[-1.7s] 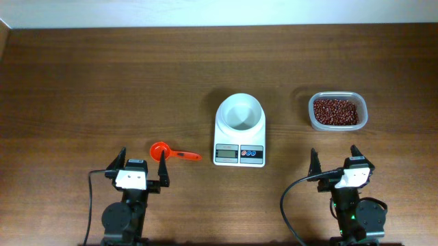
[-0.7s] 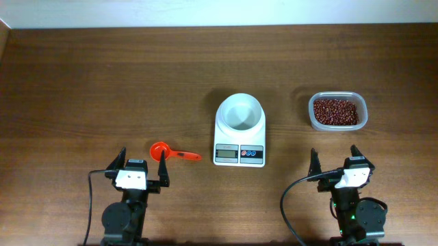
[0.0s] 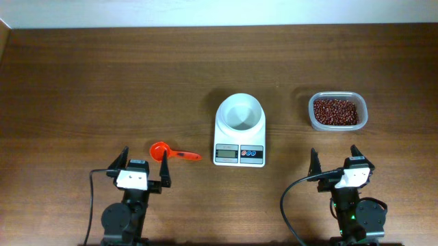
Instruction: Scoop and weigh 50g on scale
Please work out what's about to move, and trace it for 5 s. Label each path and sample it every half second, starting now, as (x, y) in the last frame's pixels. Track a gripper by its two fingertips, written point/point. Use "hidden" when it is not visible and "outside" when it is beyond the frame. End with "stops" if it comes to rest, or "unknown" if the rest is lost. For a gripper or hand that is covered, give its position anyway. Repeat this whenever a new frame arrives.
orange measuring scoop: (172, 152) (172, 152) (172, 152) (172, 152) (172, 152) (172, 153) (173, 153) (176, 150) (177, 143) (176, 135) (177, 141)
robot's left gripper: (127, 148)/(164, 152) (128, 145)/(165, 150) (132, 113)/(170, 118) (146, 138)/(178, 130) (144, 165)/(156, 145) (149, 163)/(154, 152) (151, 159)/(155, 152) (154, 156)/(154, 156) (159, 145)/(159, 145) (158, 133)/(158, 133) (159, 146)/(159, 146)
robot's right gripper: (314, 149)/(351, 146) (314, 149)/(351, 146) (314, 149)/(351, 146) (314, 149)/(351, 146) (314, 149)/(351, 146) (314, 149)/(351, 146) (314, 149)/(351, 146) (314, 149)/(351, 146) (314, 149)/(351, 146) (314, 149)/(351, 146) (300, 154)/(329, 147)

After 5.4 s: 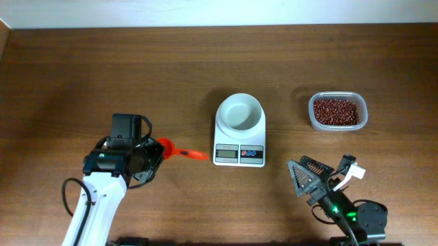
orange measuring scoop: (177, 150) (199, 161) (213, 168) (221, 172) (224, 173) (225, 174) (231, 176) (261, 171) (304, 161) (336, 134) (342, 128)
robot's left gripper: (159, 157)/(159, 157) (181, 163)/(181, 163) (192, 169)/(192, 169) (202, 174)/(202, 174) (204, 175)/(204, 175) (205, 175)/(205, 175) (199, 179)/(209, 169) (196, 178)/(207, 167) (198, 175)/(210, 164) (198, 175)/(210, 163) (211, 162)/(211, 162)
robot's right gripper: (290, 162)/(302, 157) (266, 168)/(273, 168) (227, 176)/(235, 176) (225, 176)/(229, 177) (226, 177)/(228, 177) (227, 177)/(228, 177) (232, 179)/(232, 179) (257, 179)/(258, 179) (304, 171)/(304, 171) (336, 149)/(336, 149) (340, 140)/(340, 140)

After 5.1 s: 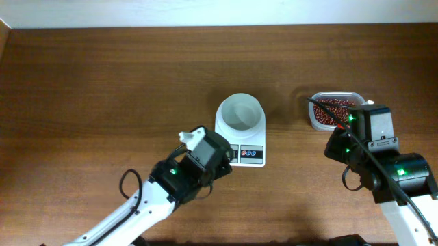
robot's left gripper: (219, 160)/(219, 160) (237, 152)/(237, 152) (241, 151)/(241, 151) (241, 152)/(241, 152) (240, 152)/(240, 152) (234, 154)/(234, 154) (231, 151)/(231, 151) (235, 147)/(235, 147) (245, 153)/(245, 153) (243, 149)/(243, 149) (242, 150)/(242, 150)

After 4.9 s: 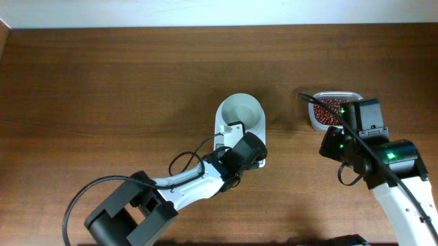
robot's left gripper: (242, 150)/(242, 150) (241, 151)/(241, 151) (228, 152)/(231, 152) (184, 147)/(214, 167) (180, 134)/(205, 164) (182, 138)/(205, 166) stops
robot's right gripper: (334, 142)/(335, 143) (334, 143)/(335, 143) (334, 143)/(335, 143) (333, 134)/(333, 134) (331, 134)/(331, 134) (331, 134)/(331, 134) (330, 134)/(330, 134) (330, 133)/(330, 133) (339, 121)/(339, 121) (322, 131)/(323, 131) (322, 131)/(322, 131)

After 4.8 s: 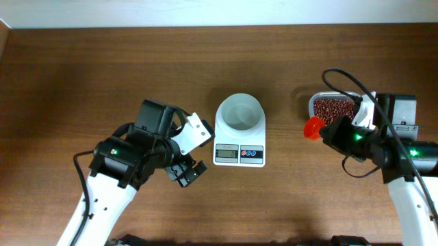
orange measuring scoop: (321, 130) (326, 131) (340, 120) (342, 109) (345, 103) (346, 104) (346, 106) (347, 108) (346, 112) (345, 115) (350, 116)
robot's left gripper: (184, 137)/(206, 166) (184, 137)/(206, 166) (184, 137)/(206, 166) (184, 137)/(206, 166) (184, 137)/(206, 166) (167, 141)/(184, 173) (159, 129)/(178, 160) stops
robot's right gripper: (322, 131)/(322, 131) (327, 131)/(328, 131) (340, 124)/(341, 124) (348, 105)/(348, 105) (344, 107)/(344, 107) (341, 110)/(341, 110) (341, 114)/(341, 114) (350, 114)/(350, 114) (347, 118)/(347, 118) (345, 119)/(345, 119) (358, 121)/(358, 121)

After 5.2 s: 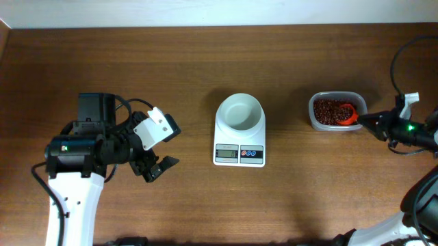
orange measuring scoop: (354, 116) (354, 117) (355, 111) (322, 107) (287, 105) (265, 101) (256, 102) (257, 100) (257, 100) stops
robot's right gripper: (358, 119)/(358, 119) (359, 118)/(359, 118) (362, 115)/(362, 115) (342, 111)/(342, 111) (283, 105)/(283, 105) (267, 102)/(267, 101) (263, 103)/(263, 103) (263, 101)/(263, 101) stops

